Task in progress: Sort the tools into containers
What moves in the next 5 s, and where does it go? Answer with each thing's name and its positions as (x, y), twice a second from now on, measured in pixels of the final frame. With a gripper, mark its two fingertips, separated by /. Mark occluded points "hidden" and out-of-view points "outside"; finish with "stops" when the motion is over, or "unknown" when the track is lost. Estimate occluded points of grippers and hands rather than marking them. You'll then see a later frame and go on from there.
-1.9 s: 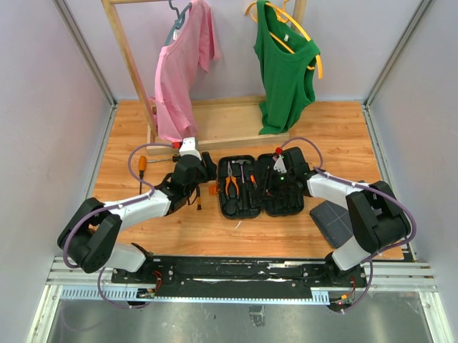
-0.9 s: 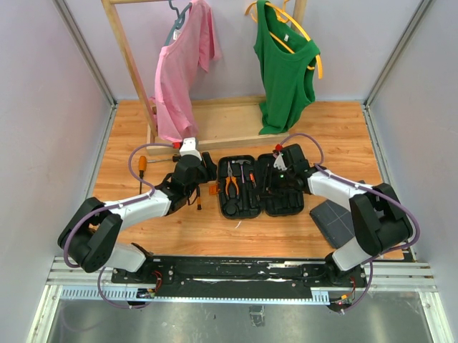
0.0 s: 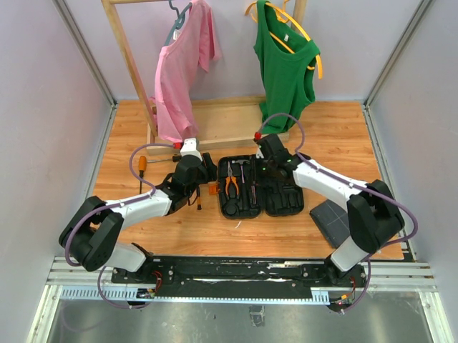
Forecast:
robot's left gripper: (203, 167)/(216, 166) (202, 168)/(215, 167) (203, 168)/(215, 167) (203, 168)/(216, 167) (203, 168)/(216, 167) (203, 168)/(216, 167) (203, 168)/(216, 167) (203, 168)/(216, 167) (203, 168)/(216, 166) (199, 167)/(212, 166) (195, 175)/(208, 173)
robot's right gripper: (248, 183)/(253, 183) (253, 188)/(257, 188) (253, 187)/(256, 187) (252, 186)/(255, 186) (251, 185)/(254, 185) (251, 186)/(253, 186) (252, 186)/(253, 186) (253, 186)/(253, 186) (251, 180)/(254, 179) (253, 176)/(270, 172) (258, 180)/(275, 175)

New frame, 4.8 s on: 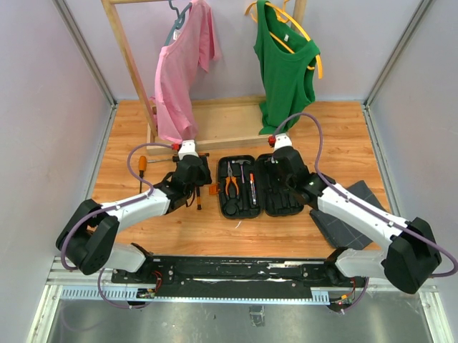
robot's left gripper: (195, 172)/(209, 170) (200, 178)/(213, 177) (212, 182)/(222, 182) (215, 181)/(224, 181) (216, 181)/(225, 181) (217, 179)/(226, 180) (218, 183)/(226, 184) (220, 182)/(227, 183) (219, 182)/(226, 183) (217, 183)/(224, 183) (211, 183)/(220, 184)
robot's right gripper: (260, 177)/(279, 171) (252, 181)/(260, 178) (249, 181)/(252, 180) (249, 181)/(252, 180) (252, 183)/(255, 182) (253, 184)/(256, 183) (254, 184)/(256, 184) (254, 179)/(256, 178) (253, 177)/(256, 176) (258, 175)/(266, 173) (270, 183)/(278, 182)

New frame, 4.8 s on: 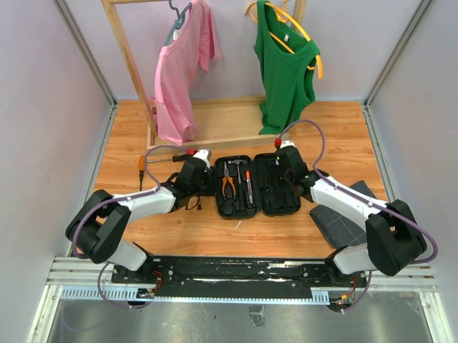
robot's left gripper: (212, 186)/(220, 186) (211, 180)/(221, 180) (208, 184)/(218, 184) (207, 185)/(217, 185) (208, 185)/(217, 185) (208, 185)/(217, 185) (208, 185)/(217, 185) (208, 185)/(217, 186) (207, 185)/(217, 186) (202, 178)/(213, 177) (182, 162)/(195, 159)
robot's right gripper: (269, 182)/(278, 180) (265, 179)/(269, 178) (246, 177)/(249, 176) (245, 182)/(248, 181) (245, 183)/(248, 182) (245, 181)/(248, 180) (246, 183)/(249, 182) (247, 184)/(249, 183) (246, 184)/(250, 183) (247, 176)/(256, 173) (262, 192)/(271, 189)

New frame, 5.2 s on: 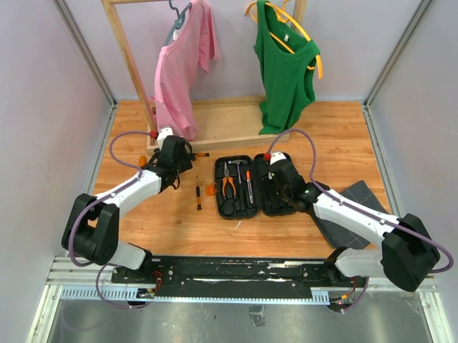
orange-handled screwdriver: (142, 174) (142, 174) (142, 174) (143, 174) (144, 174) (151, 176) (158, 178) (183, 180) (209, 181) (233, 183) (252, 184)
robot's left gripper: (172, 165)/(185, 160) (143, 171)/(157, 162) (134, 176)/(149, 167) (137, 173)/(152, 167) (139, 167)/(150, 162) (141, 169)/(147, 166) (149, 167)/(155, 165) (181, 167)/(187, 166) (217, 174)/(223, 175) (244, 172)/(249, 174) (255, 173)/(260, 174)
robot's right gripper: (263, 195)/(273, 191) (261, 196)/(271, 193) (263, 192)/(273, 189) (271, 189)/(282, 186) (270, 190)/(281, 187) (269, 191)/(280, 188) (270, 192)/(281, 189) (266, 193)/(282, 190) (261, 189)/(278, 186) (256, 189)/(270, 183) (249, 190)/(259, 185)

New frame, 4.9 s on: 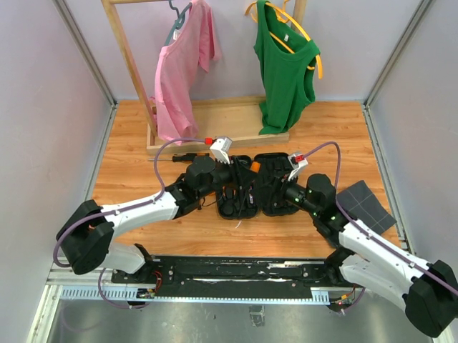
orange-handled screwdriver: (250, 184) (255, 185) (261, 183) (271, 179) (270, 173) (267, 173) (269, 173) (270, 173) (271, 173) (271, 174) (280, 172)
robot's left gripper: (253, 172)/(258, 174) (260, 173)/(264, 174) (257, 173)/(264, 175) (250, 172)/(259, 178) (257, 187)/(262, 193) (265, 187)/(267, 190) (267, 189)/(267, 189) (268, 190)/(268, 190) (268, 190)/(268, 191) (265, 188)/(270, 193) (248, 178)/(258, 183)
robot's right gripper: (251, 190)/(262, 185) (248, 188)/(255, 185) (250, 188)/(252, 187) (266, 181)/(268, 181) (262, 173)/(264, 173) (258, 175)/(260, 175) (261, 174)/(268, 172) (269, 164)/(279, 164) (272, 163)/(277, 163) (273, 165)/(277, 165) (280, 167)/(286, 167)

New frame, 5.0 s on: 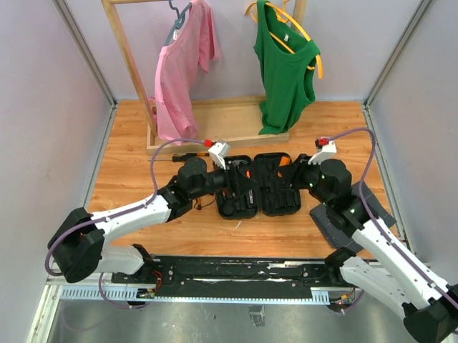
robot's left gripper: (247, 177)/(257, 183) (213, 165)/(226, 166) (204, 170)/(217, 169) (205, 170)/(217, 169) (205, 170)/(217, 170) (205, 170)/(218, 170) (206, 170)/(218, 170) (206, 170)/(218, 170) (204, 169)/(216, 169) (200, 167)/(213, 166) (199, 166)/(212, 164)
robot's right gripper: (280, 167)/(286, 167) (276, 165)/(281, 164) (270, 161)/(276, 160) (267, 160)/(273, 159) (267, 163)/(273, 162) (268, 164)/(274, 163) (268, 163)/(274, 163) (265, 163)/(277, 162) (270, 163)/(285, 162) (255, 176)/(268, 173) (250, 183)/(260, 180)

